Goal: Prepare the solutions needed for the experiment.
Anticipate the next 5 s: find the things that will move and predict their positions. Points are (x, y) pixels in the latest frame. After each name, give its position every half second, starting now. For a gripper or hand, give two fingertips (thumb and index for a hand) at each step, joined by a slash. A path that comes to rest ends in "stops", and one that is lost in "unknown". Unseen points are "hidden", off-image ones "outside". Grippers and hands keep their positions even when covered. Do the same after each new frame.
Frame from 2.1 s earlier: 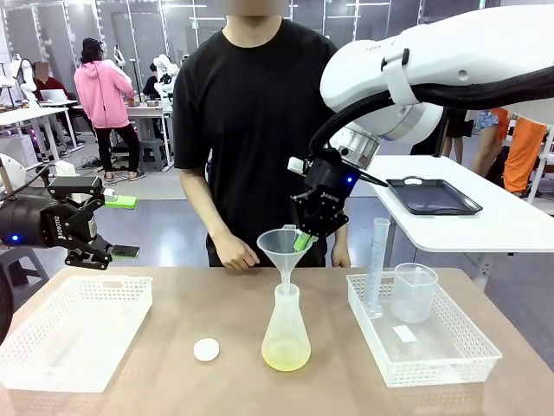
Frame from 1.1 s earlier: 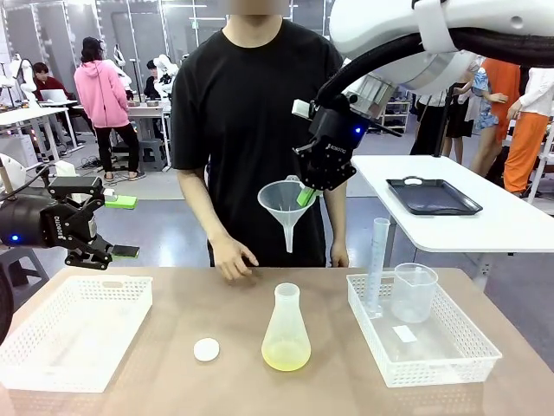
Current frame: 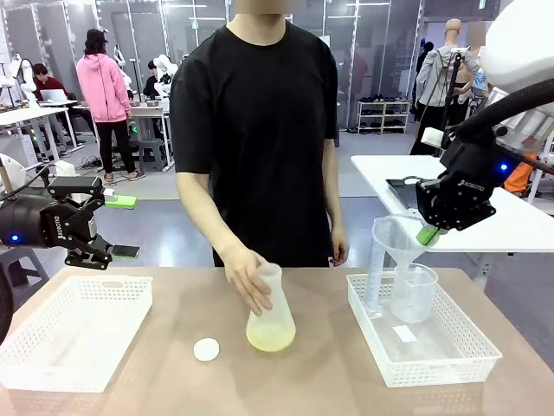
clear plastic funnel: (403, 243) (408, 250) (413, 285) (414, 296) (413, 299) (424, 327) (427, 334) (427, 334) (430, 330) (435, 326) (435, 326)
conical flask with yellow liquid: (270, 312) (266, 279) (266, 256) (277, 248) (277, 251) (257, 247) (255, 242) (261, 242) (264, 241) (262, 253) (254, 304)
white screw cap: (206, 349) (206, 349) (206, 349) (206, 349) (243, 243) (250, 209) (249, 205) (257, 205) (259, 205) (255, 216) (252, 265)
hand on the left: (267, 263)/(269, 292) (259, 235)/(268, 258) (261, 216)/(271, 233) (233, 309)/(221, 332) (243, 230)/(242, 253) (248, 199)/(247, 213) (255, 185)/(249, 194) (276, 188)/(252, 198) (258, 197)/(243, 214) (265, 208)/(252, 224) (264, 256)/(248, 275)
hand on the right: (336, 257)/(334, 264) (306, 239)/(310, 249) (282, 222)/(279, 242) (287, 214)/(284, 231) (286, 214)/(282, 233) (265, 213)/(257, 226) (262, 209)/(253, 219) (269, 207)/(261, 221) (272, 207)/(264, 218) (269, 213)/(283, 238) (312, 240)/(316, 251)
robot's right gripper: (423, 242)/(422, 242) (424, 245)/(423, 245) (437, 284)/(435, 284) (434, 289)/(432, 288) (432, 291)/(431, 290) (441, 299)/(423, 291) (440, 301)/(423, 293) (440, 300)/(423, 293) (440, 300)/(423, 293) (430, 289)/(413, 281) (402, 260)/(382, 241)

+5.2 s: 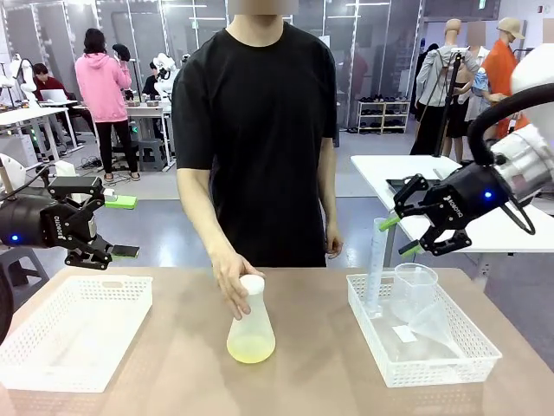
clear plastic funnel: (435, 326) (435, 326) (435, 326) (435, 326) (435, 326) (431, 309) (427, 292) (422, 264) (414, 200) (417, 180) (435, 184)
white plastic basket: (419, 329) (419, 329) (419, 329) (419, 329) (419, 329) (417, 313) (415, 296) (411, 268) (404, 203) (407, 182) (426, 186)
clear graduated cylinder: (377, 269) (377, 269) (377, 269) (377, 269) (377, 269) (378, 255) (379, 241) (378, 219) (371, 171) (375, 155) (399, 159)
clear plastic beaker: (413, 293) (413, 293) (413, 293) (413, 293) (413, 293) (411, 278) (410, 263) (406, 239) (397, 185) (398, 168) (420, 173)
hand on the left: (263, 276)/(247, 295) (250, 267)/(219, 280) (262, 262)/(240, 272) (274, 257)/(261, 264) (287, 252)/(281, 257) (329, 264)/(329, 273) (371, 276)/(376, 289) (404, 270)/(412, 285) (401, 206)/(405, 215) (404, 182)/(406, 192) (427, 184)/(430, 193)
hand on the right: (329, 250)/(330, 257) (325, 253)/(324, 259) (327, 252)/(328, 258) (330, 251)/(331, 256) (333, 250)/(335, 255) (348, 243)/(354, 250) (362, 237)/(372, 246) (373, 222)/(385, 232) (368, 175)/(378, 182) (371, 156)/(381, 163) (395, 158)/(402, 166)
robot's left gripper: (136, 206)/(139, 250) (136, 206)/(139, 250) (136, 206)/(139, 250) (136, 206)/(139, 250) (136, 206)/(139, 250) (136, 206)/(139, 250) (147, 208)/(150, 247) (176, 222)/(180, 238) (174, 222)/(177, 238) (171, 224)/(180, 232) (172, 248)/(185, 239)
robot's right gripper: (401, 255)/(379, 225) (398, 242)/(386, 200) (399, 232)/(397, 183) stops

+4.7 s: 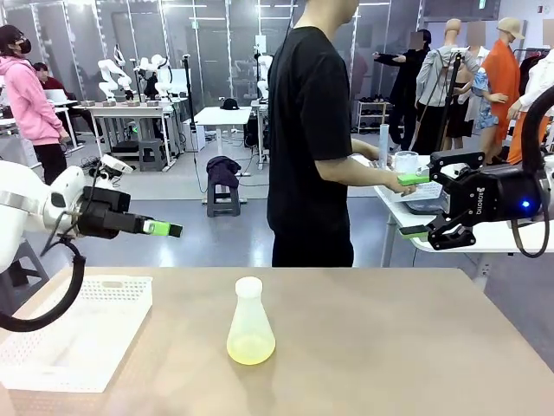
clear plastic funnel: (423, 179) (442, 187) stops
white plastic basket: (414, 181) (435, 189) stops
clear graduated cylinder: (383, 154) (410, 162) stops
clear plastic beaker: (405, 167) (430, 177) stops
hand on the left: (410, 181)/(414, 190) (439, 186)/(441, 196) (440, 188)/(442, 198) (420, 205)/(421, 217) (424, 203)/(422, 214) (433, 195)/(432, 205) (440, 190)/(440, 200) stops
hand on the right: (379, 154)/(388, 162) (406, 161)/(412, 169) (409, 166)/(414, 173) stops
robot's left gripper: (171, 234)/(183, 232) (172, 243)/(185, 237) (177, 269)/(193, 244) (180, 278)/(197, 245) (190, 290)/(209, 257) (217, 312)/(237, 282) (230, 314)/(250, 287) (237, 309)/(258, 284) (244, 316)/(265, 292) (248, 320)/(270, 297) (256, 315)/(272, 298)

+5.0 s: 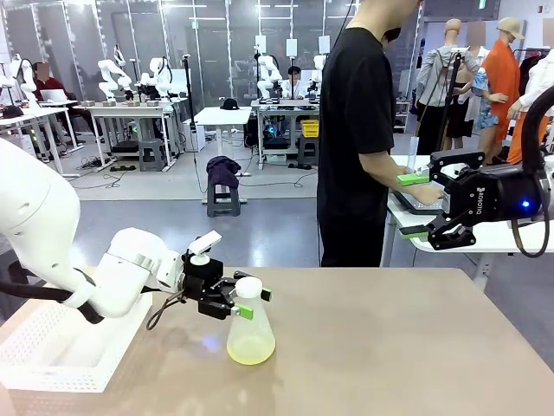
conical flask with yellow liquid: (251, 326) (248, 325) (236, 312) (213, 278) (136, 252) (78, 254) (64, 278) (71, 304) (80, 315) (85, 321) (85, 322)
white screw cap: (248, 287) (246, 286) (234, 272) (208, 238) (125, 212) (63, 214) (46, 238) (55, 263) (68, 276) (75, 282) (75, 284)
robot's left gripper: (256, 315)/(272, 298) (266, 308)/(271, 303) (266, 306)/(271, 301) (233, 260)/(237, 255) (157, 221)/(162, 216) (81, 226)/(85, 220) (79, 251)/(82, 245) (86, 275)/(90, 270) (97, 289)/(101, 284) (102, 295)/(106, 290) (93, 304)/(106, 288)

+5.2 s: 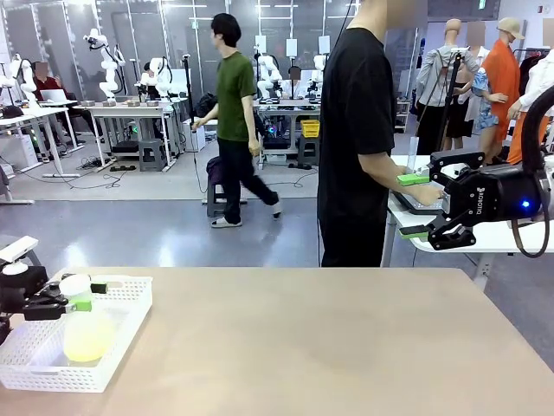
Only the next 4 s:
robot's left gripper: (88, 308)/(105, 288) (67, 314)/(87, 291) (34, 310)/(53, 285) (25, 311)/(43, 286) (26, 313)/(45, 287) (18, 298)/(37, 279) outside/(33, 260) (5, 216)/(40, 251) (8, 215)/(42, 255)

